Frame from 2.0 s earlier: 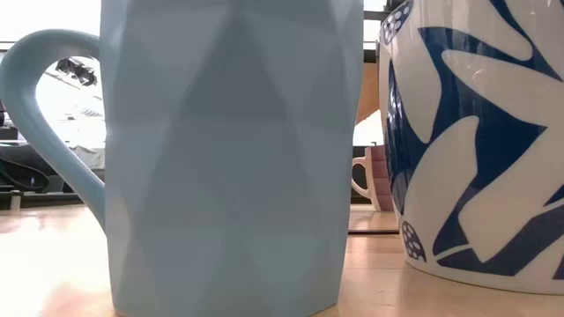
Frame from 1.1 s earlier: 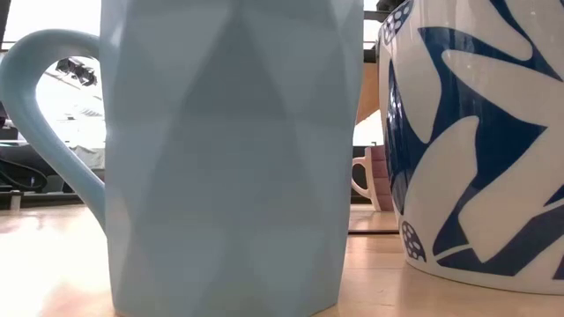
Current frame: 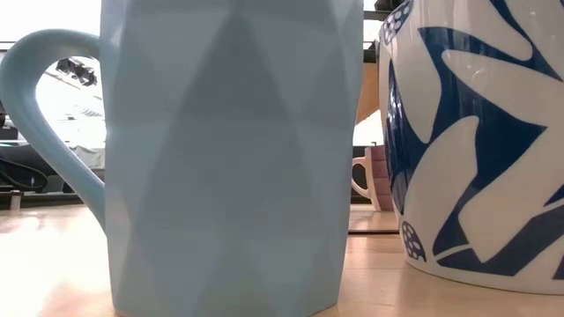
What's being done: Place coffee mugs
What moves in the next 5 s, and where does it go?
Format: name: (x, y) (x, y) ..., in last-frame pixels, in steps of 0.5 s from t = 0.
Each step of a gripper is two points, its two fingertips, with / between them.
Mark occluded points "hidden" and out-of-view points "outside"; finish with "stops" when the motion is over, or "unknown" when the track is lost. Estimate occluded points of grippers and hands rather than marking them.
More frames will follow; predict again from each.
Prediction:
light blue faceted mug: (219, 148) (219, 148) (219, 148) (219, 148) (219, 148) (219, 148) (214, 147) (175, 130) (97, 91) (40, 58) (127, 46)
left gripper: outside outside outside outside outside outside outside (79, 15)/(110, 11) outside outside (142, 11)/(148, 11)

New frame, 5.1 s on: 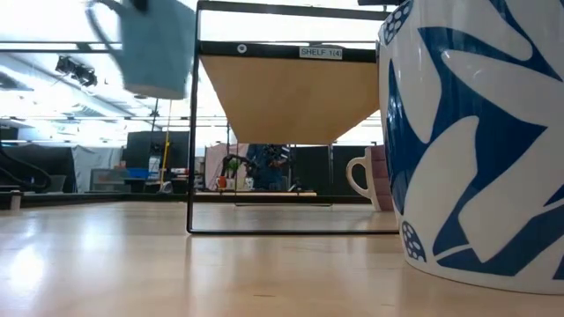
light blue faceted mug: (152, 44) (227, 53) (247, 48) hidden hidden hidden hidden hidden hidden hidden hidden
left gripper: (142, 11)/(148, 11) (222, 37)/(228, 37) (240, 39)/(246, 39) (242, 59)/(249, 59) (242, 65)/(252, 65) (237, 60)/(254, 60) (224, 48)/(247, 50) (204, 32)/(231, 40) (191, 32)/(201, 30) stops

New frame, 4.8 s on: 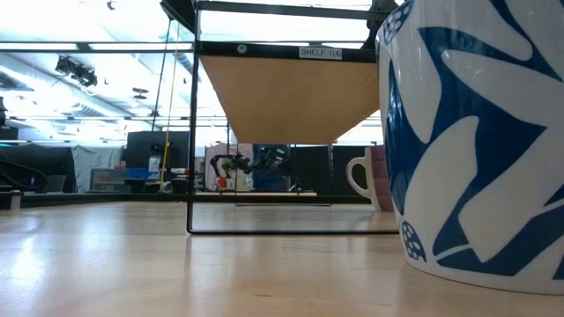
purple mug with white handle: (389, 179) (389, 179) (389, 179) (389, 179) (389, 179) (389, 179) (396, 175) (403, 173) (402, 125) (397, 60) (367, 33)

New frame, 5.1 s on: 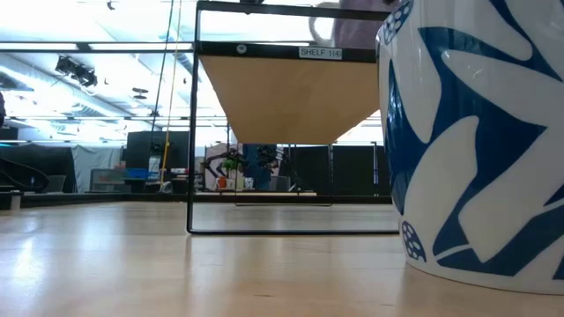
purple mug with white handle: (360, 29) (348, 40) (341, 41) (339, 41) (332, 42) (320, 44) (307, 46) (296, 47) (285, 48) (280, 48) (280, 48)
left gripper: outside outside outside (226, 18)/(269, 7) (226, 18)/(268, 7) (226, 18)/(268, 7) (226, 18)/(267, 7) (214, 19)/(253, 16) (196, 21)/(230, 32) (187, 43)/(214, 46) (190, 52)/(220, 52)
right gripper: (384, 12)/(392, 12) (365, 26)/(373, 28) (347, 13)/(358, 12) outside outside outside (333, 56)/(344, 56) (327, 56)/(338, 56) (317, 56)/(329, 56) stops

